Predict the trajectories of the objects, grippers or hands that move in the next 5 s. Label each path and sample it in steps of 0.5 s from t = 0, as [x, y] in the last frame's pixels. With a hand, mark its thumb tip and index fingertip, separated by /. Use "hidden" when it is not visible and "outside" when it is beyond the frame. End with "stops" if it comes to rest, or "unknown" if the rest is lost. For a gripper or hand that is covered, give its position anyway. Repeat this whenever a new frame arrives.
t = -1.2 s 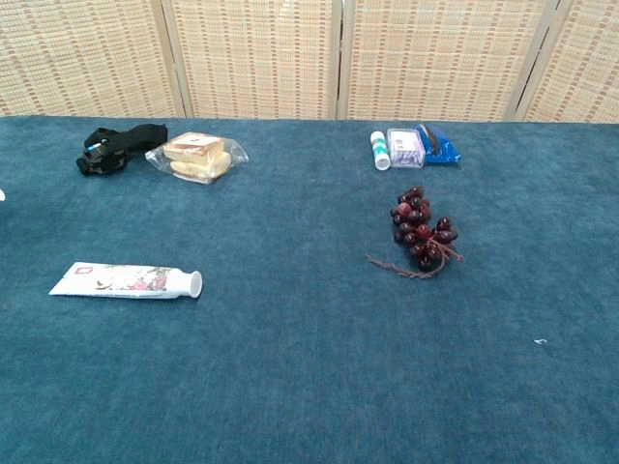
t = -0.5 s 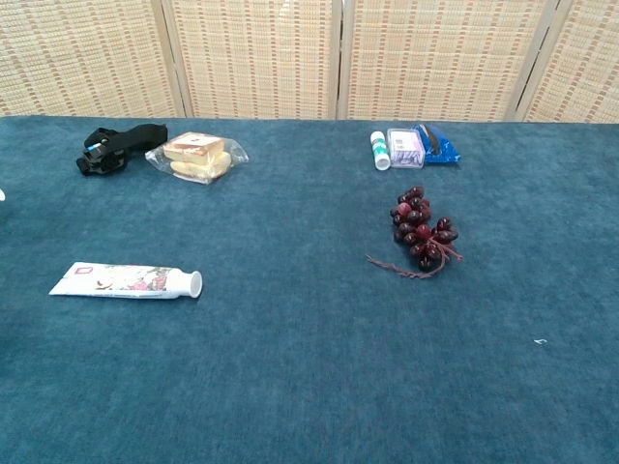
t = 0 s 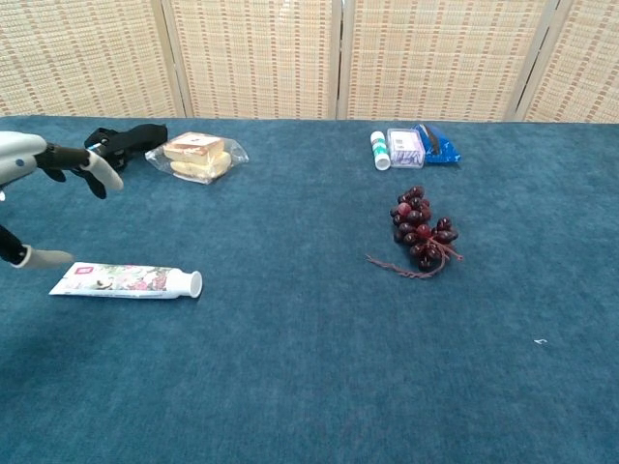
white floral toothpaste tube: [127, 281] [127, 281] [127, 281] [127, 281] [129, 280] [131, 257] [140, 214] [160, 181] [176, 159] [187, 158] [205, 161]
left robot hand: [72, 258]/[120, 187] [118, 285]/[156, 233] [126, 304]/[160, 256] [134, 304]/[159, 266] [140, 293]/[159, 266] [141, 265]/[157, 241] [149, 222]/[165, 193] [174, 188]/[189, 159] [190, 166]/[204, 136] [201, 164]/[216, 134] [219, 167]/[234, 137]
right robot hand: outside outside outside outside outside outside outside outside [429, 150]/[369, 84] [352, 172]/[298, 113] [324, 181]/[272, 125]

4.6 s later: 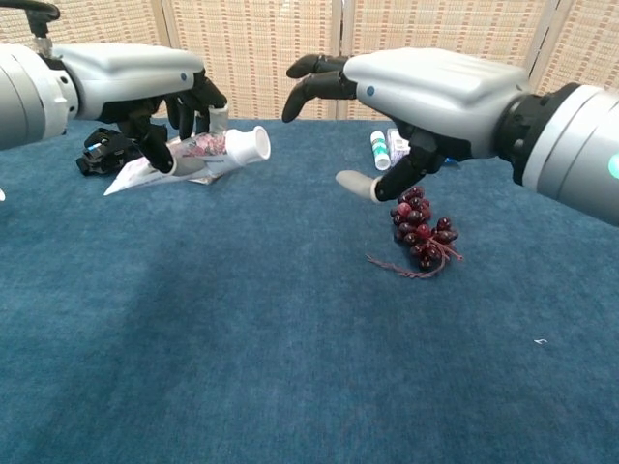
white floral toothpaste tube: [190, 158] [209, 161] [201, 160] [193, 155] [185, 151] [182, 143] [182, 141] [181, 139] [171, 153] [166, 187] [198, 252]
left robot hand: [203, 164]/[219, 133] [222, 168]/[238, 138] [222, 166]/[237, 138] [221, 161]/[234, 136] [218, 157]/[230, 133] [217, 153]/[228, 129] [217, 152]/[227, 129] [221, 149]/[232, 124] [210, 163]/[222, 138] [201, 196]/[212, 173] [189, 226]/[220, 198]
right robot hand: [339, 177]/[286, 119] [320, 182]/[269, 127] [319, 190]/[269, 137] [320, 197]/[270, 146] [326, 203]/[277, 153] [334, 206]/[287, 159] [339, 208]/[295, 164] [336, 212]/[292, 167] [369, 180]/[323, 129] [438, 126]/[390, 68] [511, 112]/[462, 53]

